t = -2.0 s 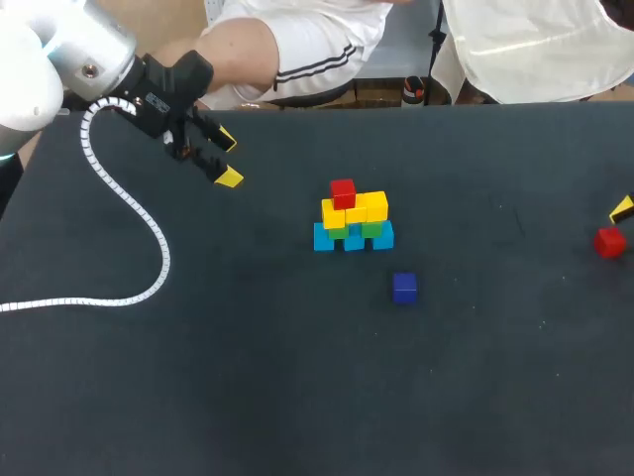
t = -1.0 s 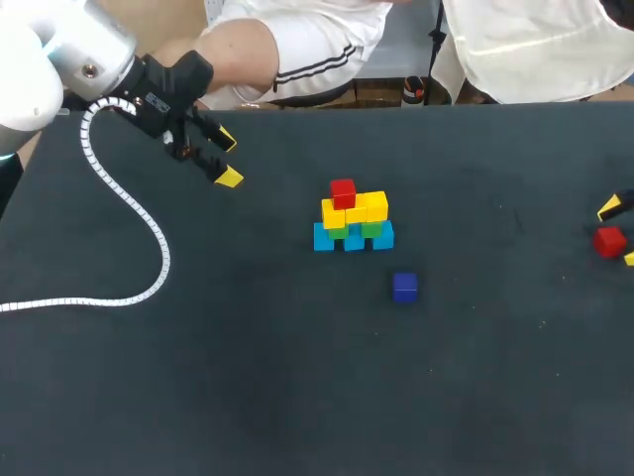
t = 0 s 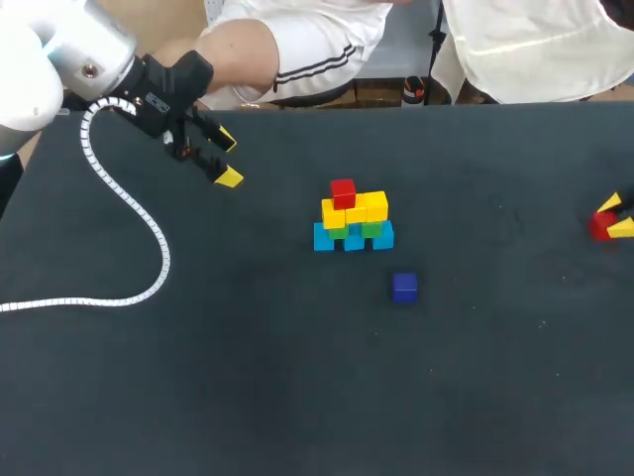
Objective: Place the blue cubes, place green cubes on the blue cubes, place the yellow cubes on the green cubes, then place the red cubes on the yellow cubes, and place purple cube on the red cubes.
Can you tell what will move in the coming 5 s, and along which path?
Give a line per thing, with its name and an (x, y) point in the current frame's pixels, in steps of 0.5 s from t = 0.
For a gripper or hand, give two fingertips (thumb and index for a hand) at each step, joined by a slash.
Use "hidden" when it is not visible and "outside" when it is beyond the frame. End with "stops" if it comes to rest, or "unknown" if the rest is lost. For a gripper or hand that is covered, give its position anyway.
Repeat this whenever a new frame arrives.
red cube: (603, 226) (588, 198) (561, 173) (551, 162) (552, 162) (534, 153) (495, 159) (475, 161) (464, 162) (458, 155) (442, 164)
robot's right gripper: (608, 231)/(600, 217) (593, 202)/(586, 189) (560, 172)/(553, 158) (555, 166)/(549, 151) (555, 166)/(549, 152) (538, 154)/(533, 140) (498, 162)/(493, 148) (467, 167)/(462, 152) (467, 165)/(462, 150) (462, 157)/(458, 141) (443, 169)/(440, 153)

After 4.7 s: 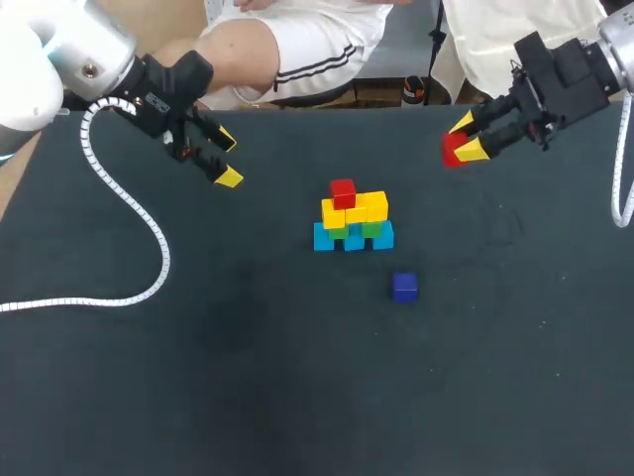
red cube: (455, 151) (434, 174) (398, 186) (397, 182) (390, 184) (381, 189) (374, 192) (371, 193) (367, 191) stops
hand on the left: (236, 3)/(242, 10) (241, 3)/(246, 13) outside outside outside outside outside outside outside outside (271, 5)/(260, 16)
hand on the right: outside outside (211, 87)/(196, 103) (211, 87)/(196, 103) (211, 87)/(196, 103) outside outside (207, 90)/(196, 104) (213, 101)/(201, 107) (211, 89)/(198, 104) (209, 89)/(198, 105)
robot's right gripper: (457, 154)/(453, 139) (436, 178)/(433, 162) (400, 190)/(396, 175) (400, 186)/(395, 171) (391, 189)/(387, 173) (382, 197)/(378, 182) (373, 195)/(368, 181) (373, 198)/(369, 185) (370, 195)/(366, 182) (367, 190)/(363, 177) (369, 196)/(366, 183)

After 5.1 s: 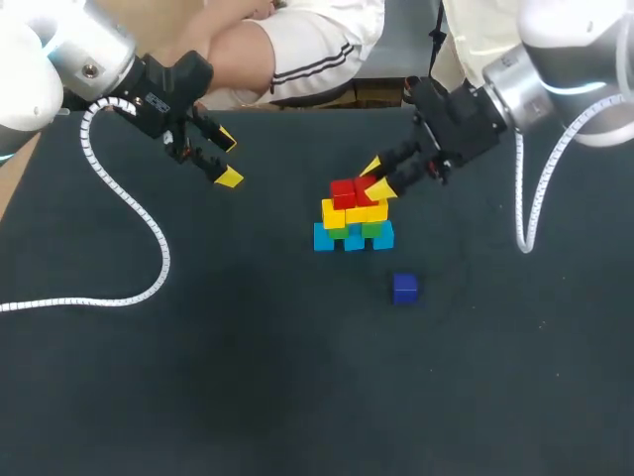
hand on the right: (208, 89)/(198, 105) (228, 87)/(216, 108) (225, 98)/(204, 108) (227, 92)/(206, 107) (222, 88)/(206, 104) (221, 52)/(213, 64) (227, 6)/(229, 14) (229, 12)/(235, 21) stops
robot's right gripper: (369, 195)/(365, 182) (369, 195)/(365, 183) (368, 194)/(364, 182) (368, 194)/(364, 182) (367, 194)/(364, 182) (367, 193)/(364, 181) (369, 197)/(366, 185) (368, 197)/(365, 185) (366, 196)/(364, 184) (368, 203)/(362, 177) (372, 195)/(366, 164)

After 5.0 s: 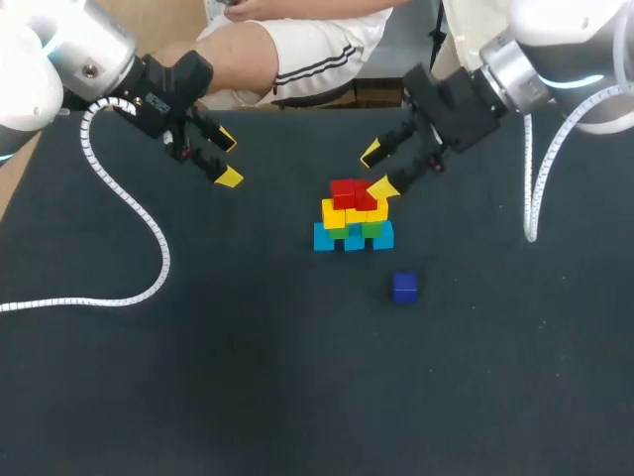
robot's right gripper: (372, 195)/(366, 164) (369, 201)/(369, 197) (370, 209)/(370, 209) (368, 209)/(368, 209) (370, 207)/(370, 207) (369, 208)/(369, 208) (367, 206)/(367, 206) (370, 202)/(369, 198) (401, 233)/(395, 197) (409, 256)/(405, 213) (426, 275)/(418, 231)

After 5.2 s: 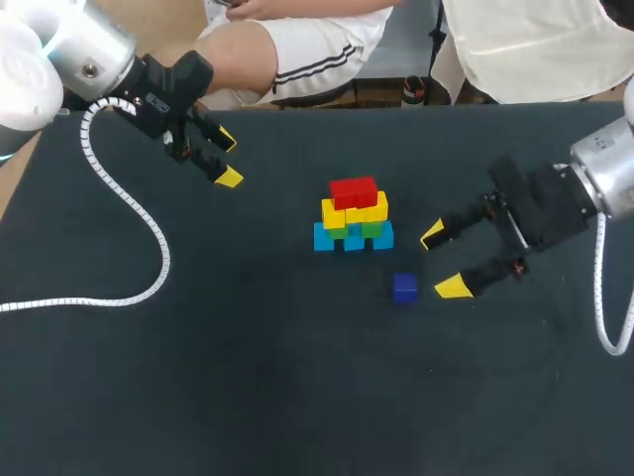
purple cube: (404, 288) (404, 288) (404, 288) (404, 288) (404, 288) (404, 288) (404, 288) (405, 292) (405, 279) (402, 254) (400, 228)
robot's right gripper: (438, 289)/(425, 245) (435, 293)/(422, 253) (433, 306)/(420, 267) (430, 310)/(417, 269) (423, 308)/(408, 265) (415, 311)/(401, 267) (411, 301)/(403, 274) (406, 298)/(402, 282) (410, 295)/(407, 280) (404, 256)/(400, 241) (401, 230)/(397, 213)

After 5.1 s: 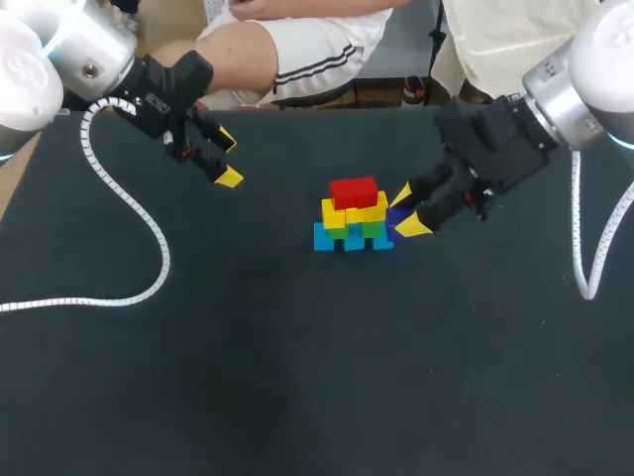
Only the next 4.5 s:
purple cube: (399, 223) (395, 203) (387, 188) (372, 190) (370, 185) (366, 185) (365, 187) (365, 186) (362, 183) (360, 182)
robot's right gripper: (400, 229)/(396, 213) (401, 228)/(397, 211) (386, 191)/(383, 174) (371, 196)/(369, 180) (368, 189)/(365, 174) (363, 186)/(360, 171) (365, 191)/(362, 177) (366, 194)/(363, 181) (361, 187)/(357, 174) (360, 185)/(355, 173)

